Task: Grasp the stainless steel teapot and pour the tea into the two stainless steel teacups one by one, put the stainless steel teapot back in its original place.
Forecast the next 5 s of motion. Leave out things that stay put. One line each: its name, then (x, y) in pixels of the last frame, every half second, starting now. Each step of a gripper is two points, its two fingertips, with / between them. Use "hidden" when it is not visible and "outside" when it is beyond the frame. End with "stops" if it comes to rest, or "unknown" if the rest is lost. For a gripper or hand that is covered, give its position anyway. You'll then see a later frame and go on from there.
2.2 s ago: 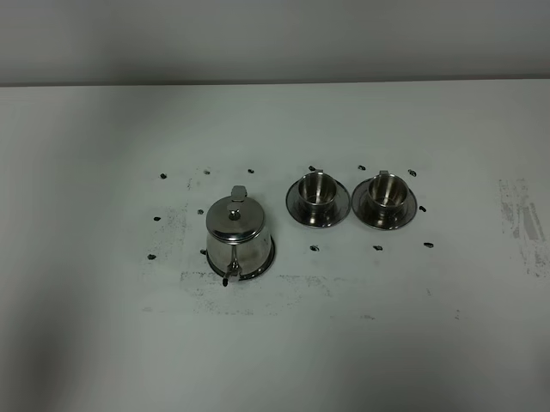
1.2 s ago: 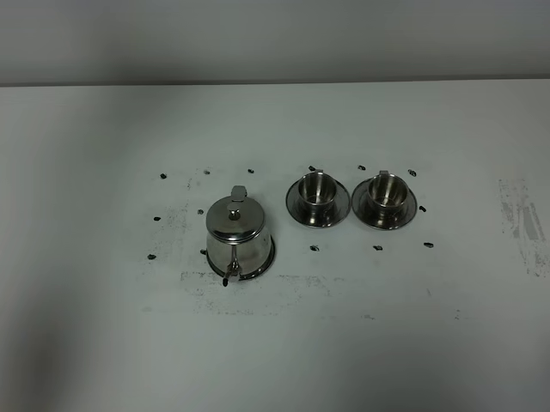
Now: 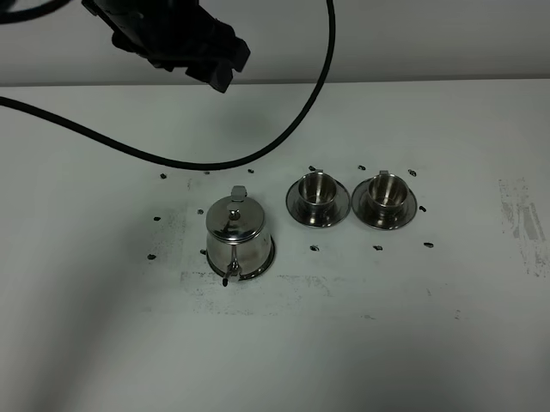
left gripper: (215, 83)/(223, 89) (261, 123)/(267, 127) (266, 152)/(271, 156) (250, 168)/(255, 172) (249, 177)/(254, 180) (251, 184)/(256, 187) (247, 189)/(252, 192) (231, 189)/(237, 192) (217, 184)/(222, 187) (212, 178)/(217, 182) (212, 183)/(217, 186)

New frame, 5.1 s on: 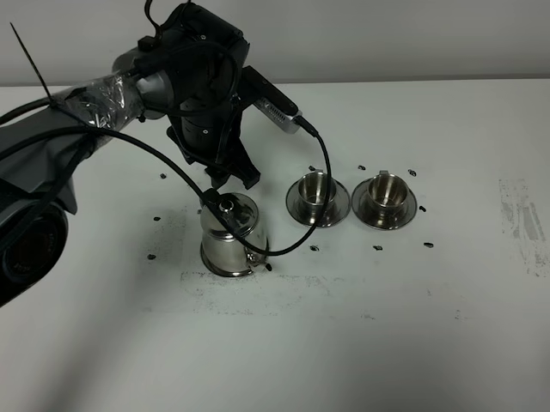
left gripper: (212, 184)/(217, 187) (202, 158)/(207, 162) (178, 161)/(183, 165) (182, 166)/(187, 170) (187, 171)/(192, 175) (189, 181)/(194, 184) (188, 196)/(193, 200) (187, 211)/(192, 215) (186, 210)/(191, 214) (184, 207)/(190, 211) (183, 227)/(188, 231)

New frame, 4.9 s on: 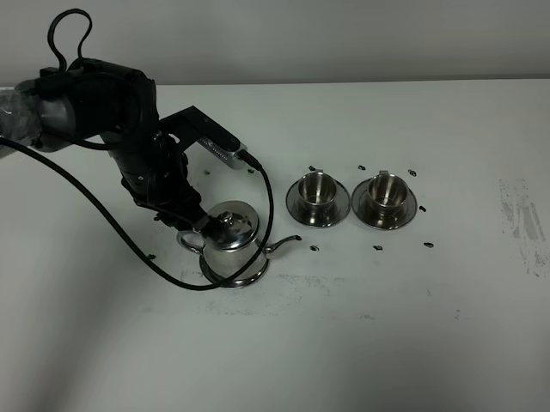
left gripper: (184, 226)/(189, 230) (180, 232)/(185, 237) (177, 240)/(182, 244) (178, 246)/(183, 250) (179, 251)/(184, 256) (179, 253)/(184, 258) (172, 249)/(177, 254) (160, 242)/(166, 247) (156, 245)/(165, 253) (157, 249)/(168, 262) (171, 254)/(183, 275)

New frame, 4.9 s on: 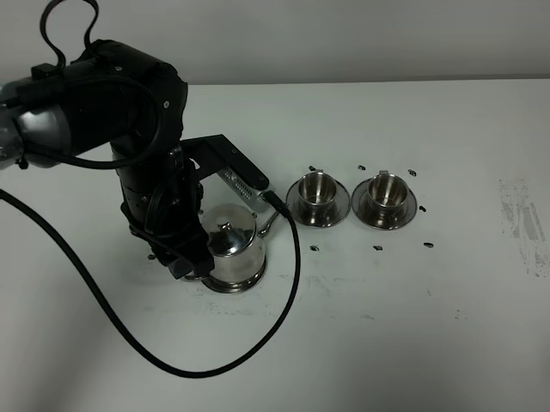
left gripper: (170, 256)/(181, 276) (174, 249)/(187, 273) (178, 245)/(192, 273) (181, 248)/(197, 276) (184, 247)/(200, 275) (185, 248)/(201, 276) (185, 249)/(201, 276) (187, 254)/(200, 277) (190, 264)/(198, 276) (192, 269)/(197, 276) (193, 269)/(198, 276)

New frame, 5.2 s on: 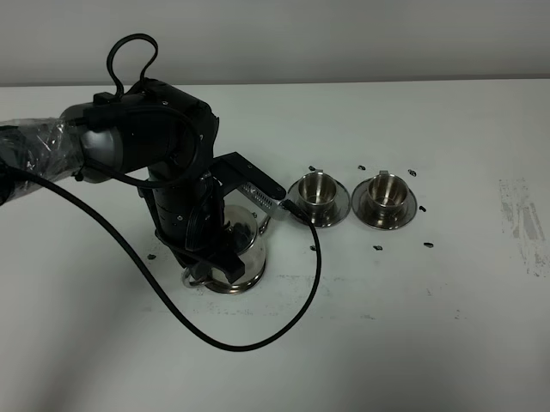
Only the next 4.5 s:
stainless steel teapot: (230, 246) (231, 246) (230, 244) (226, 239) (229, 231) (229, 229) (227, 228) (219, 224) (212, 216) (213, 194)
left gripper: (193, 270)/(198, 276) (195, 269)/(200, 275) (194, 267)/(199, 273) (190, 259)/(195, 265) (194, 254)/(199, 260) (189, 247)/(194, 253) (182, 239)/(186, 245) (173, 224)/(174, 230) (167, 207)/(166, 214) (170, 183)/(167, 190)

